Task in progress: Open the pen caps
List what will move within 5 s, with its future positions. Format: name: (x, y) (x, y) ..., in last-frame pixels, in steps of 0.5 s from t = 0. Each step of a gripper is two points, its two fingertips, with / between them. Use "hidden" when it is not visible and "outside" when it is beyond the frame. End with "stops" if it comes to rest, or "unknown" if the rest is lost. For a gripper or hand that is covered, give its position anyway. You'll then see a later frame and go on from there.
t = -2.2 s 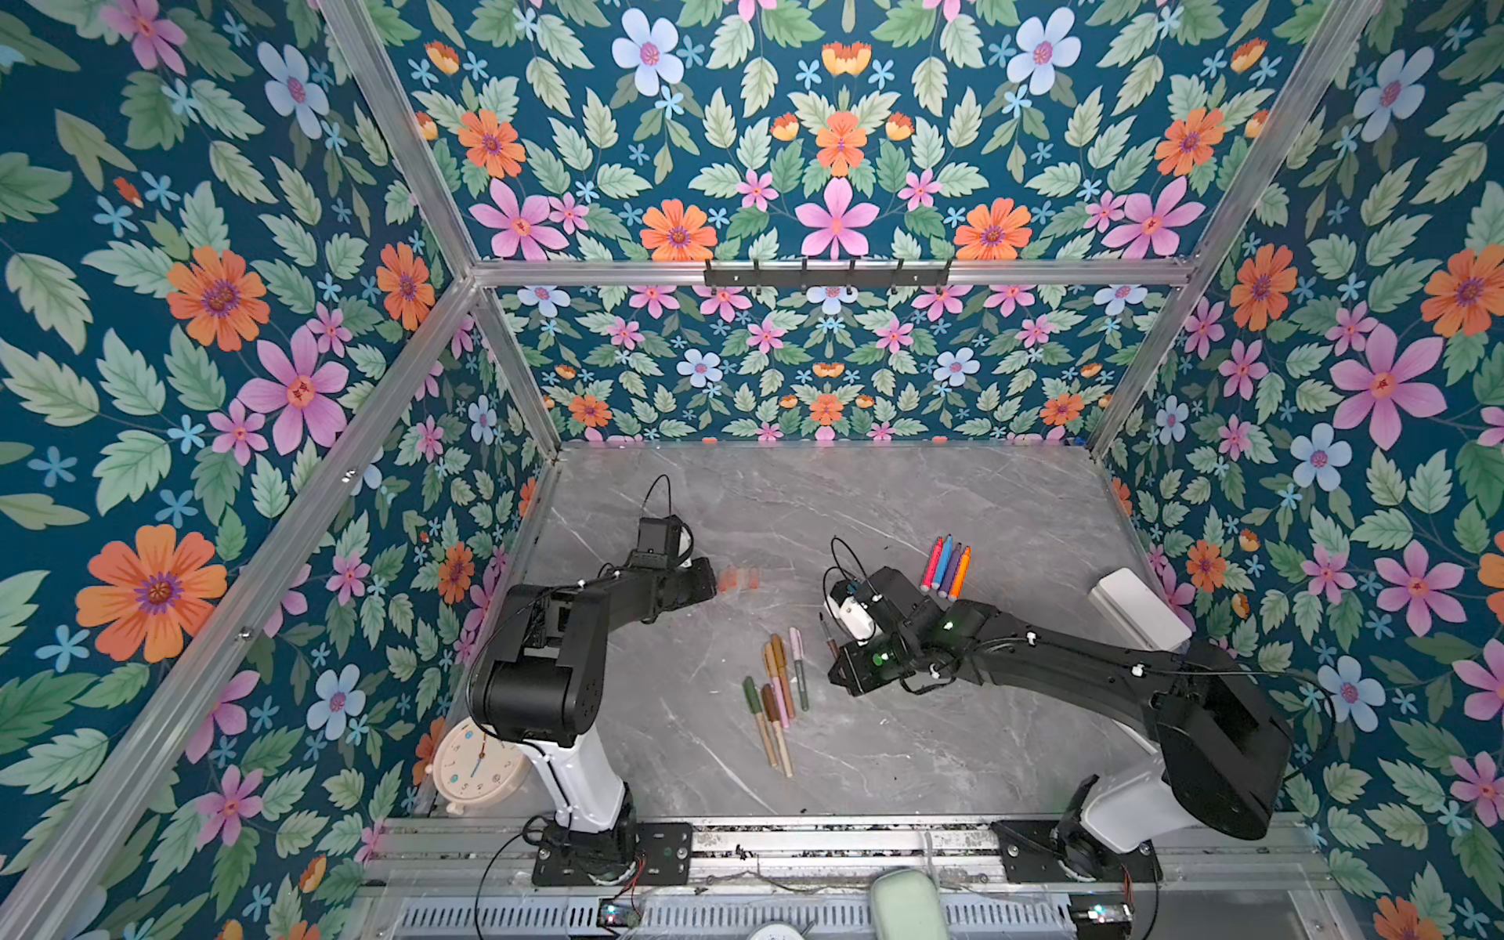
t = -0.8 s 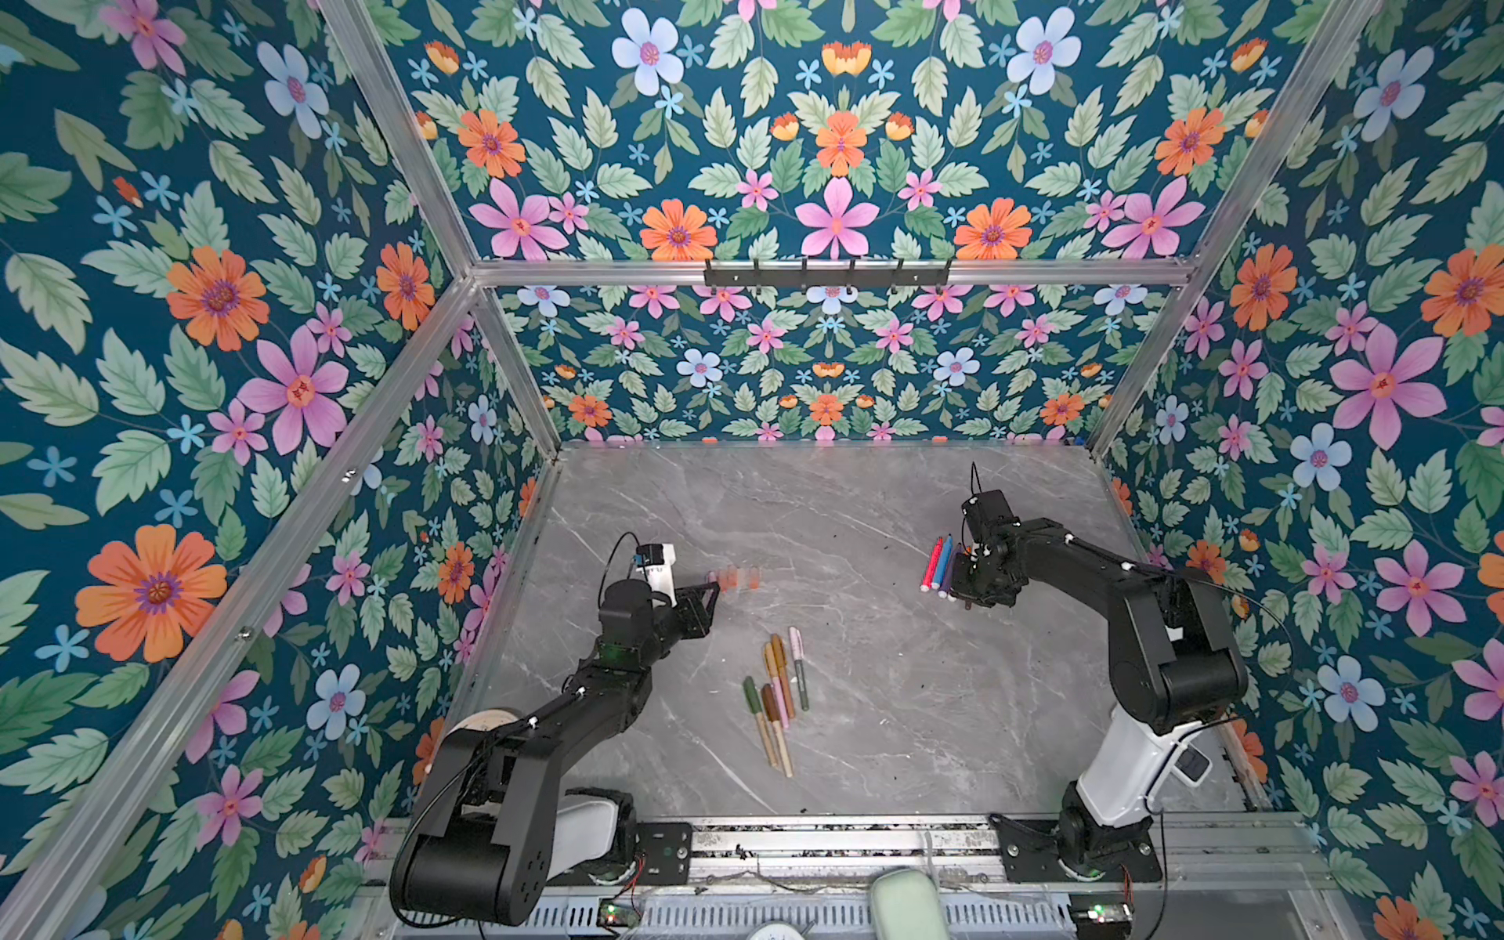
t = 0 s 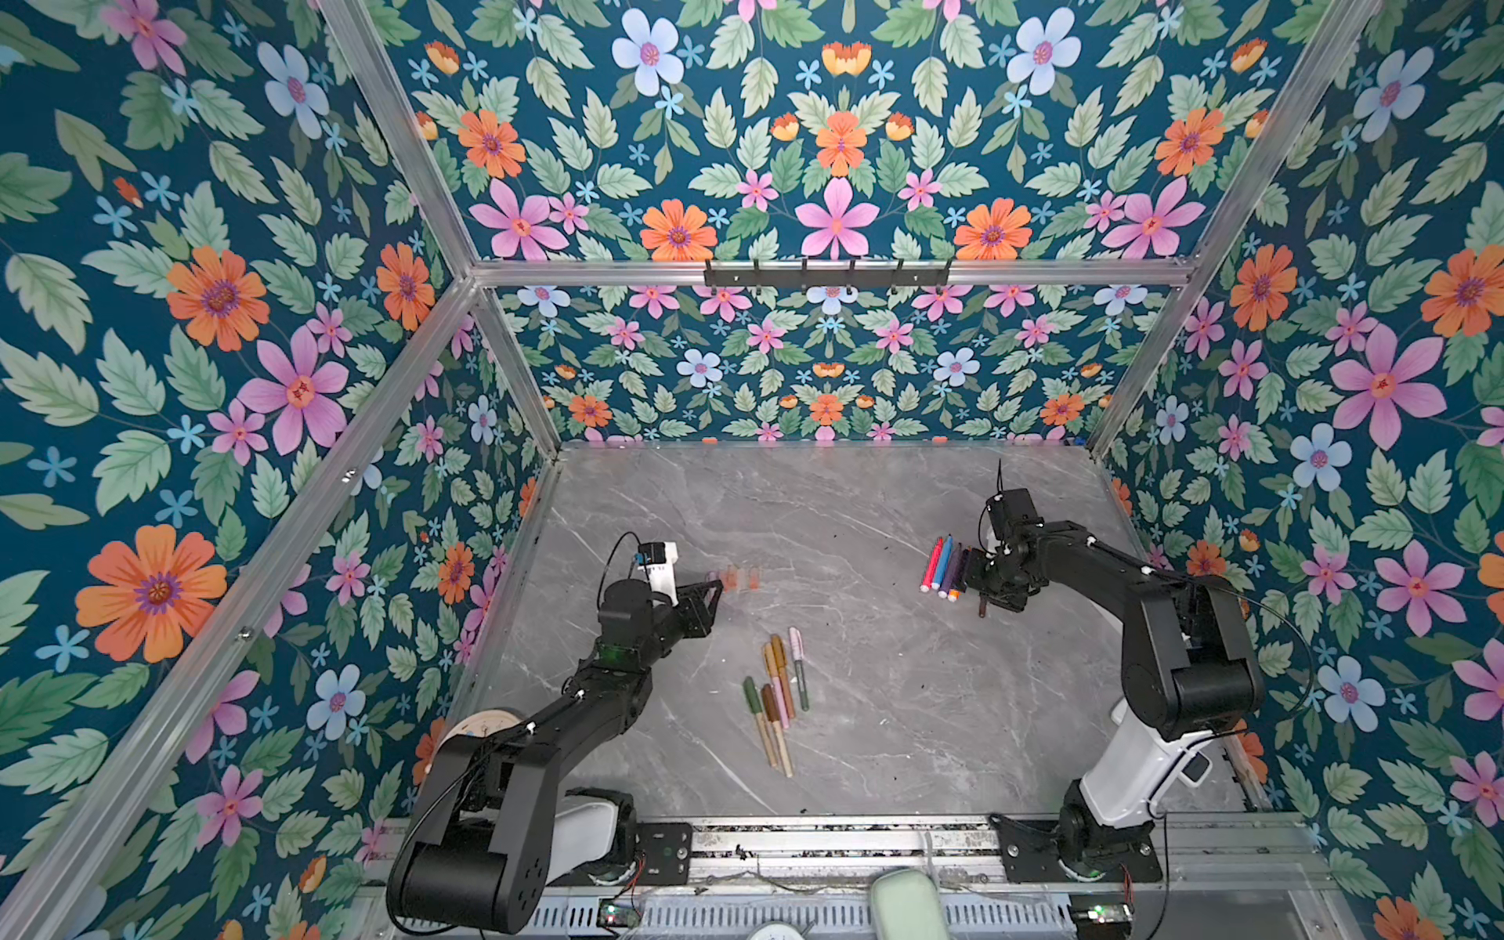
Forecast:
pale green pen body: (801, 679) (801, 679) (801, 679) (801, 679) (801, 679) (801, 679) (801, 679) hidden (845, 658) (824, 627) (817, 627)
pale pink pen cap: (794, 644) (794, 644) (794, 644) (794, 644) hidden hidden hidden hidden hidden (813, 595) (805, 597)
robot's left gripper: (708, 586)/(720, 584) (709, 587)/(721, 585) (709, 587)/(722, 585) (709, 587)/(721, 585) (709, 587)/(721, 585) (709, 586)/(721, 584) (709, 585)/(721, 584) (709, 585)/(721, 584) (714, 590)/(729, 587) (770, 590)/(783, 585) (795, 591)/(805, 584)
robot's right gripper: (954, 586)/(991, 600) (943, 581)/(982, 600) (939, 576)/(976, 595) (883, 611)/(918, 614) (805, 681)/(826, 673) (804, 688)/(819, 682) (802, 695)/(816, 689) (810, 696)/(821, 692) (849, 672)/(852, 672) (828, 651)/(831, 650) (821, 652)/(824, 651)

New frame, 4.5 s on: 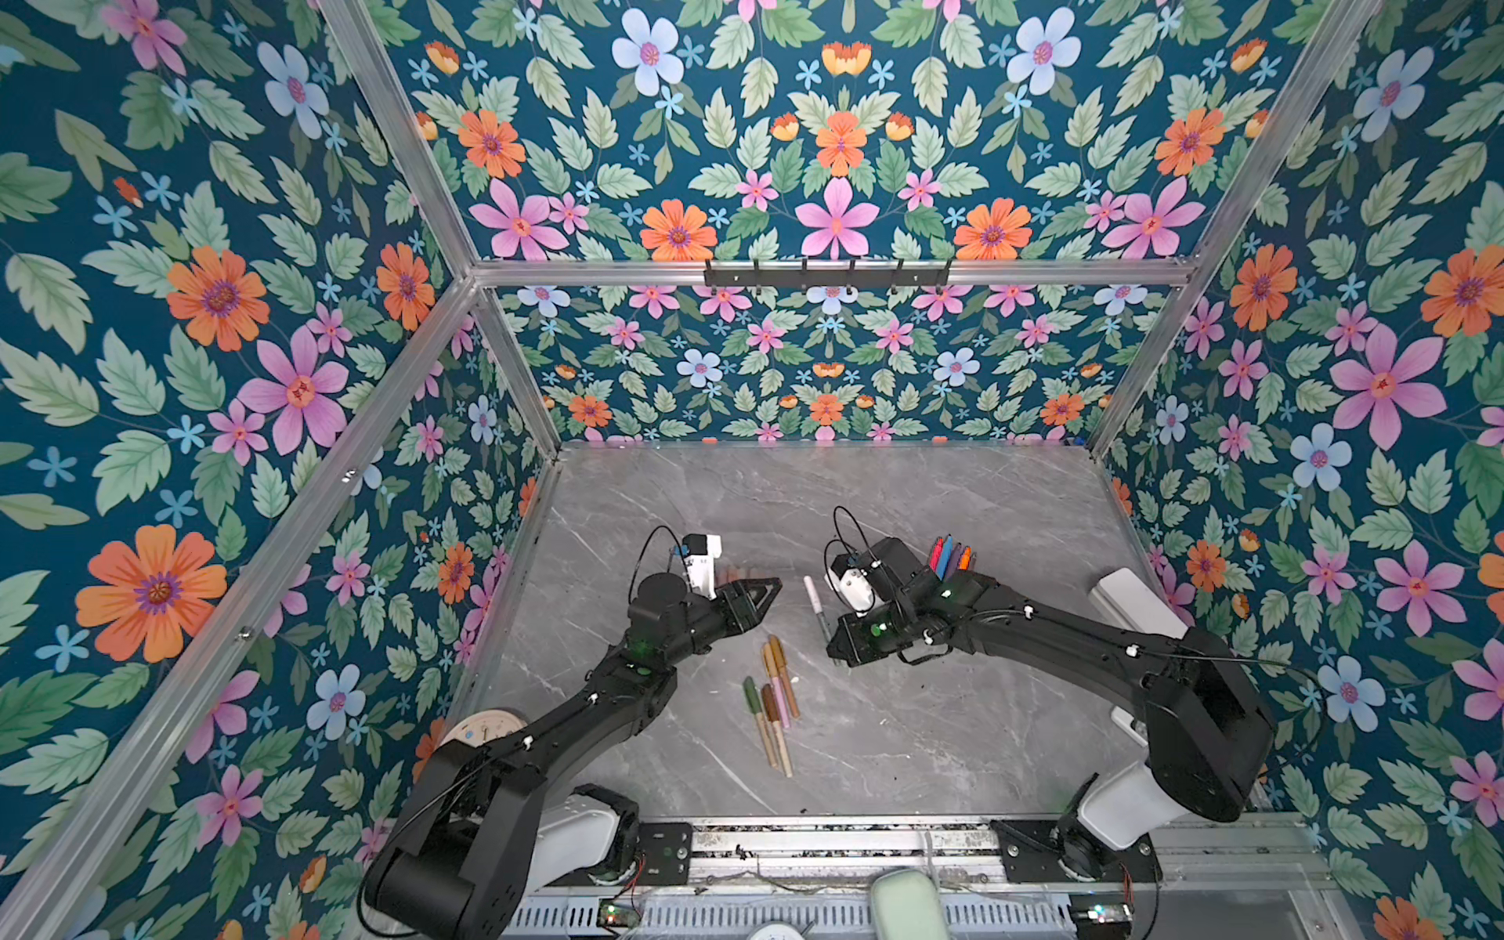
pale pink pen cap: (813, 595) (805, 597) (804, 595) (804, 591) (800, 585) (772, 581) (734, 585) (711, 587) stops
robot's left gripper: (767, 588)/(781, 584) (795, 591)/(805, 584) (806, 590)/(811, 586) (808, 587)/(810, 586) (807, 584)/(809, 583) (757, 515)/(759, 513) (698, 574)/(702, 573) (690, 593)/(693, 591) (697, 589)/(704, 585) stops
robot's right gripper: (830, 651)/(832, 651) (821, 652)/(824, 651) (819, 652)/(821, 651) (815, 651)/(824, 648) (807, 647)/(811, 646) (804, 682)/(808, 681) stops

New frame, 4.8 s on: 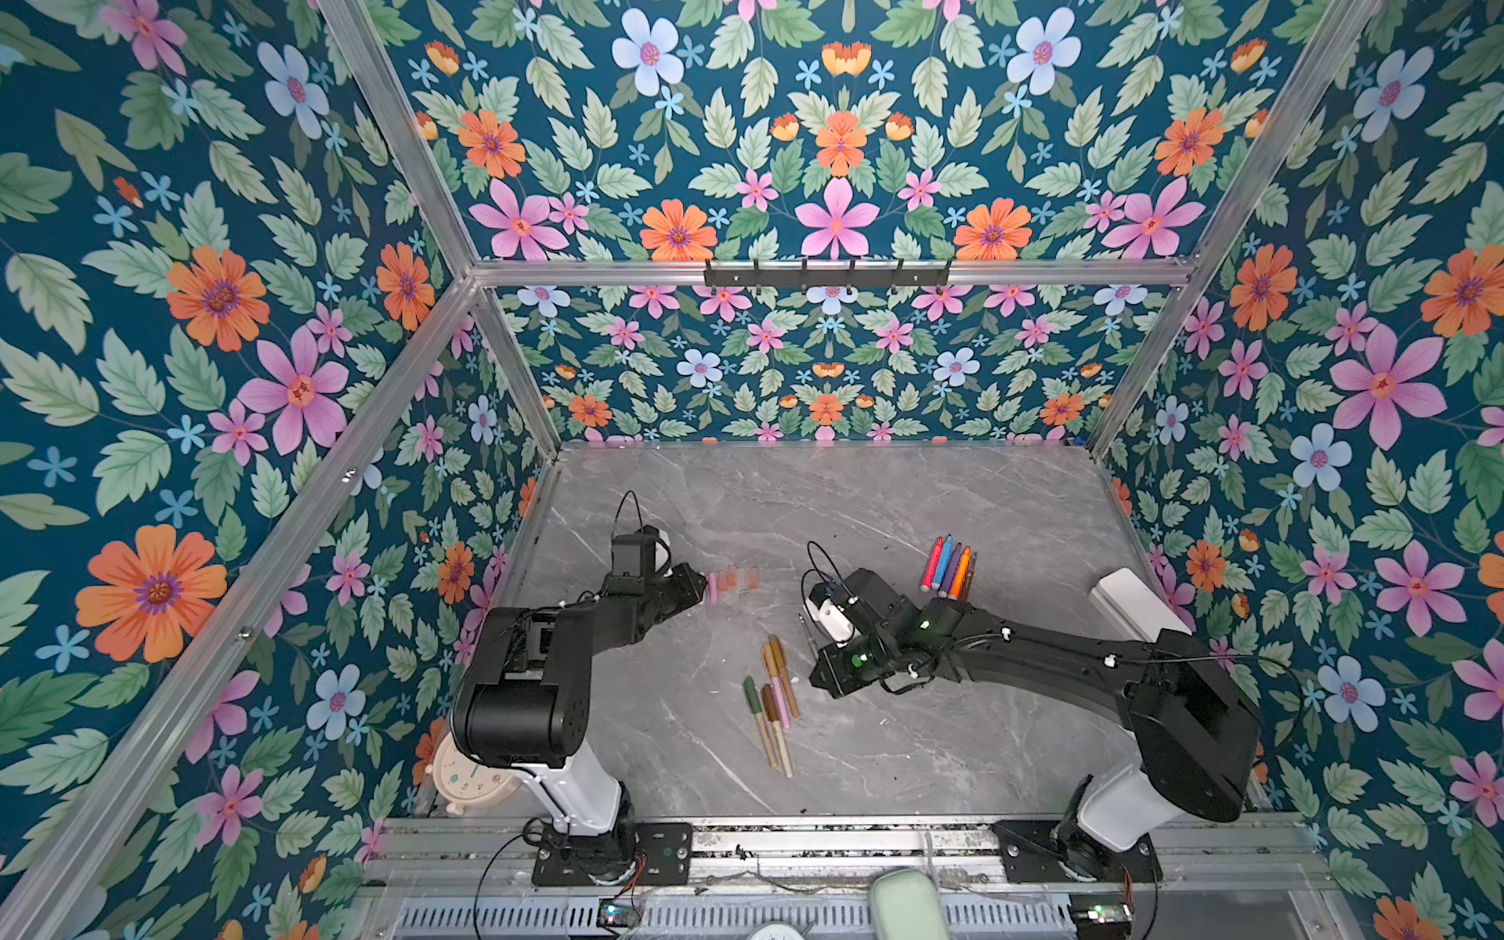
pale green pen body: (815, 651) (823, 645) (831, 640) (839, 634) (916, 611) (987, 590) hidden hidden hidden hidden (973, 585)
robot's right gripper: (812, 681)/(817, 679) (812, 681)/(817, 679) (814, 682)/(819, 680) (836, 660)/(841, 658) (986, 598)/(990, 601) (984, 606)/(989, 609) (966, 596)/(979, 604) (966, 594)/(982, 604) (867, 623)/(887, 621) (794, 683)/(811, 673) (790, 700)/(806, 690)

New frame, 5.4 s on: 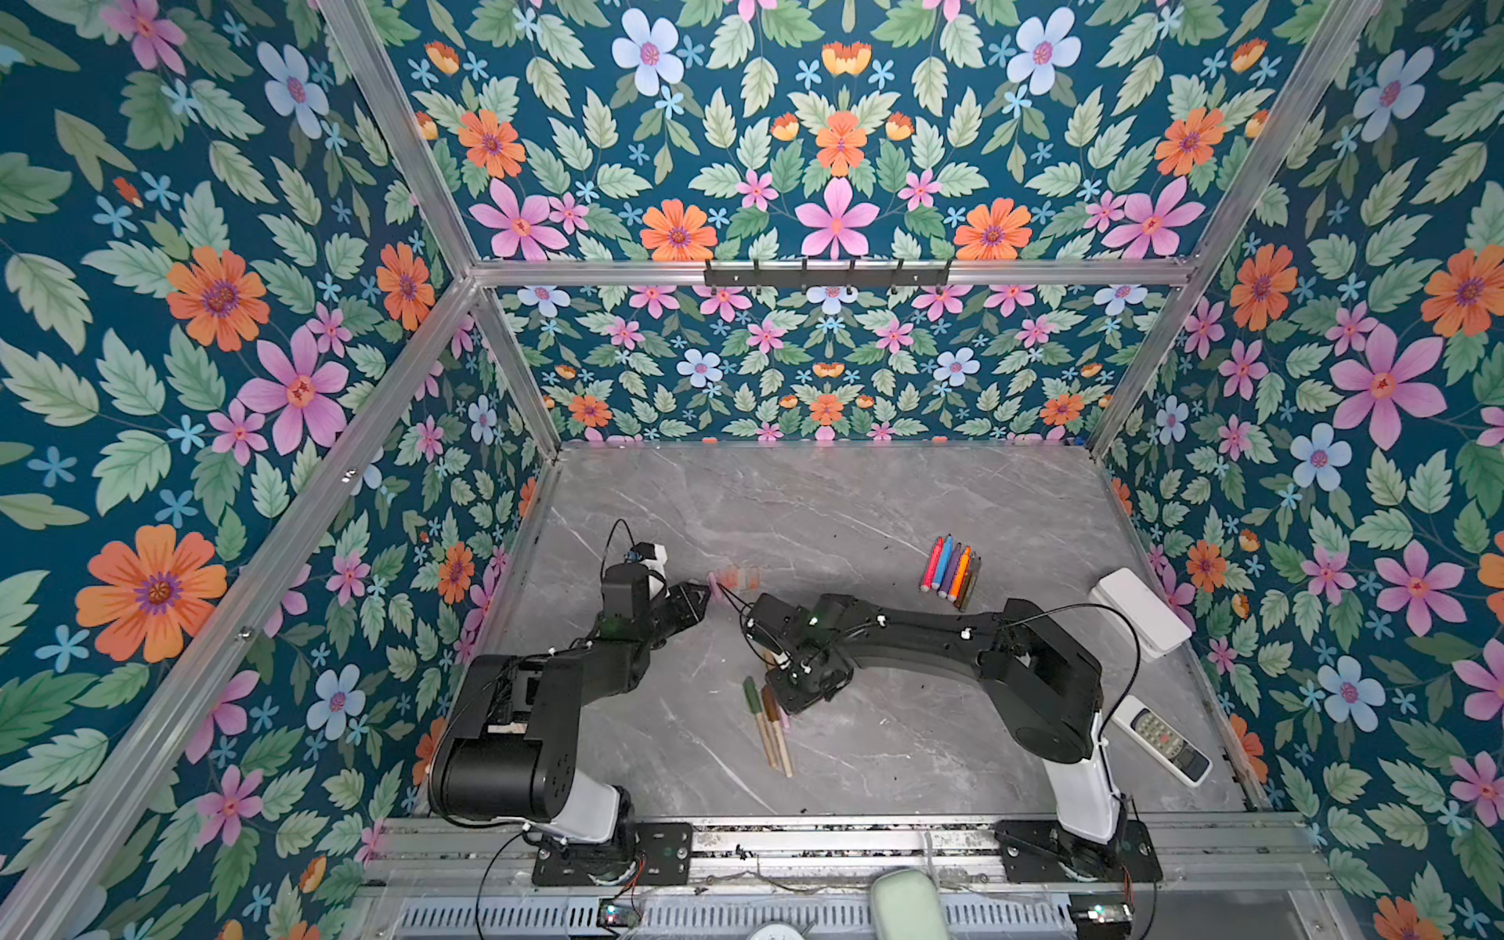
ochre pen body: hidden hidden hidden hidden (804, 656) (804, 657) (797, 662) (796, 660) (790, 651) (787, 639) (778, 637)
ochre pen cap: hidden hidden hidden hidden (790, 625) (791, 627) (785, 632) (785, 629) (780, 623) (775, 609) (764, 603)
robot's left gripper: (699, 595)/(708, 590) (699, 595)/(708, 590) (698, 596)/(708, 591) (725, 610)/(732, 604) (773, 619)/(780, 614) (778, 623)/(787, 616) (781, 622)/(789, 615) (786, 616)/(786, 615) (789, 614)/(791, 612) (780, 591)/(782, 590) (761, 581)/(763, 580)
robot's right gripper: (789, 702)/(803, 694) (803, 697)/(814, 691) (813, 689)/(816, 688) (813, 675)/(817, 674) (811, 676)/(814, 675) (811, 676)/(815, 675) (800, 683)/(804, 682) (802, 678)/(806, 677) (792, 670)/(800, 666) (788, 655)/(792, 653) (772, 644)/(776, 642)

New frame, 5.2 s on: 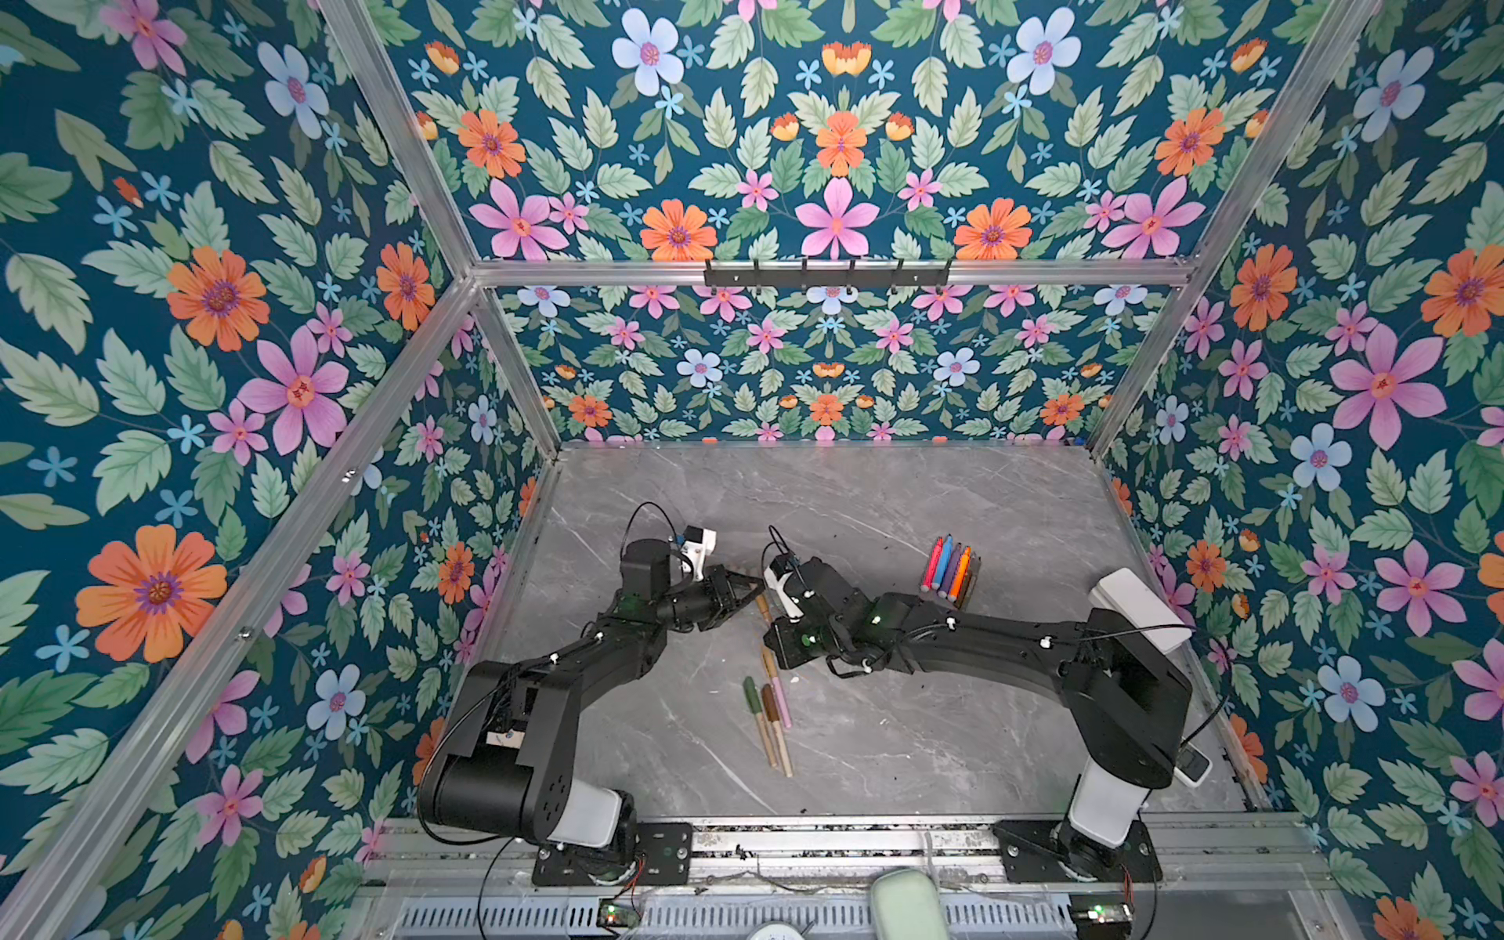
ochre pen body: (775, 637) (786, 669) (791, 681) (792, 681) (792, 681) (792, 681) (792, 681) (792, 681) (878, 625) (980, 610) (984, 607)
ochre pen cap: (761, 602) (728, 580) (696, 588) (687, 601) (691, 602) stops
robot's left gripper: (759, 582)/(761, 581) (724, 533)/(726, 531) (685, 584)/(688, 582) (676, 598)/(679, 595) (677, 596)/(684, 591) (682, 594)/(689, 588) (687, 592)/(693, 586) (691, 591)/(698, 584) (687, 591)/(694, 585) stops
robot's right gripper: (769, 646)/(774, 644) (792, 709)/(796, 707) (799, 703)/(803, 701) (802, 703)/(806, 701) (801, 700)/(805, 698) (800, 699)/(805, 697) (802, 699)/(807, 696) (804, 700)/(808, 697) (838, 663)/(843, 661) (987, 599)/(990, 602) (976, 602)/(979, 605)

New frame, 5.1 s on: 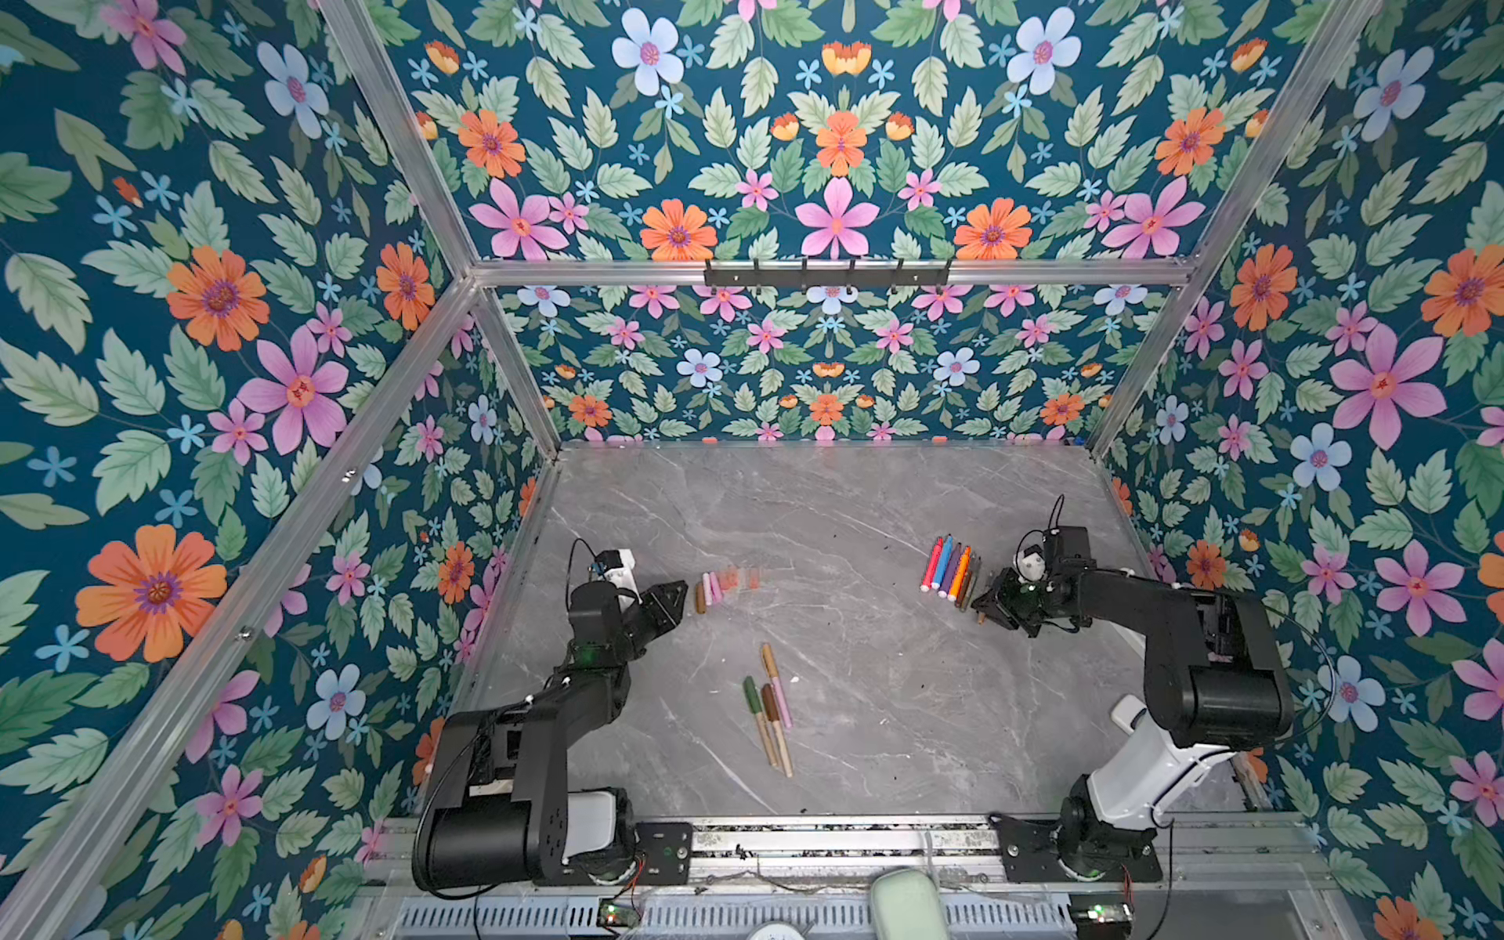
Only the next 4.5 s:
robot's left gripper: (676, 590)/(684, 585) (677, 591)/(685, 586) (678, 594)/(685, 589) (666, 569)/(676, 564) (649, 549)/(661, 542) (659, 563)/(671, 556) (634, 589)/(678, 570) (608, 587)/(653, 561) (603, 569)/(661, 556) (610, 608)/(665, 598)
robot's right gripper: (974, 605)/(978, 609) (966, 595)/(980, 609) (961, 595)/(976, 607) (861, 647)/(880, 646) (798, 665)/(813, 660) (786, 719)/(802, 708) (782, 712)/(800, 702) stops

